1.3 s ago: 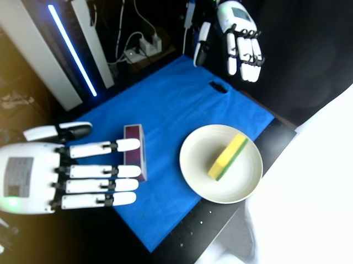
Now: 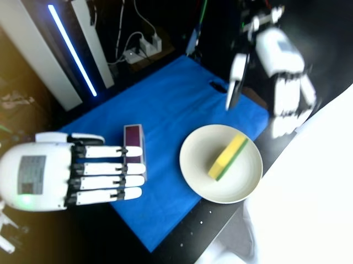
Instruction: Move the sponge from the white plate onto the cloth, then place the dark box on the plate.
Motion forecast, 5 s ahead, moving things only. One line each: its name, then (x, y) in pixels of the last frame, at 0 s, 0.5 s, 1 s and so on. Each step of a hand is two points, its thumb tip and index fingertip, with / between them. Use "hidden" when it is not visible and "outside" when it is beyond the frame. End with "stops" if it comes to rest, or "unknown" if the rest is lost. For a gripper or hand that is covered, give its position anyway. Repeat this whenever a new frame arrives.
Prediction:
yellow and green sponge: (228, 157) (228, 157) (228, 149) (225, 128) (207, 82) (182, 51) (183, 78) (185, 84) (187, 90) stops
left robot hand: (104, 141)/(142, 151) (105, 139)/(143, 151) (106, 139)/(144, 150) (106, 139)/(144, 148) (107, 138)/(145, 148) (108, 130)/(145, 138) (106, 131)/(144, 140) (106, 131)/(145, 135) (106, 132)/(146, 130) (109, 134)/(148, 131) (115, 138)/(150, 136)
right robot hand: (228, 109)/(276, 135) (219, 126)/(258, 154) (217, 130)/(245, 157) (226, 112)/(242, 134) (216, 67)/(226, 89) (189, 43)/(194, 62) (191, 70)/(194, 87) (186, 70)/(197, 90) (180, 69)/(200, 92) (178, 69)/(201, 92) (177, 69)/(202, 90)

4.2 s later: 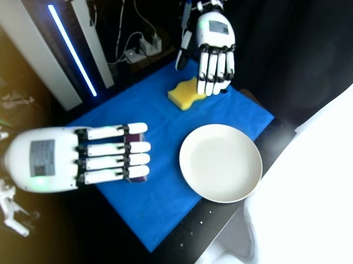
dark purple box: (135, 152) (135, 153) (136, 154) (141, 152) (167, 144) (192, 135) (208, 143) (218, 150) stops
left robot hand: (106, 132)/(147, 128) (111, 136)/(149, 133) (117, 140)/(151, 138) (127, 141)/(159, 139) (154, 131)/(185, 127) (181, 122)/(211, 115) (201, 132)/(229, 127) (212, 137)/(254, 135) (185, 126)/(235, 118) (138, 109)/(182, 90) (99, 96)/(141, 68)
right robot hand: (178, 69)/(201, 94) (177, 69)/(202, 91) (177, 69)/(202, 89) (176, 69)/(203, 87) (175, 68)/(204, 86) (174, 68)/(205, 85) (175, 67)/(206, 83) (176, 68)/(205, 83) (178, 58)/(219, 71) (181, 40)/(242, 52) (183, 26)/(261, 36)

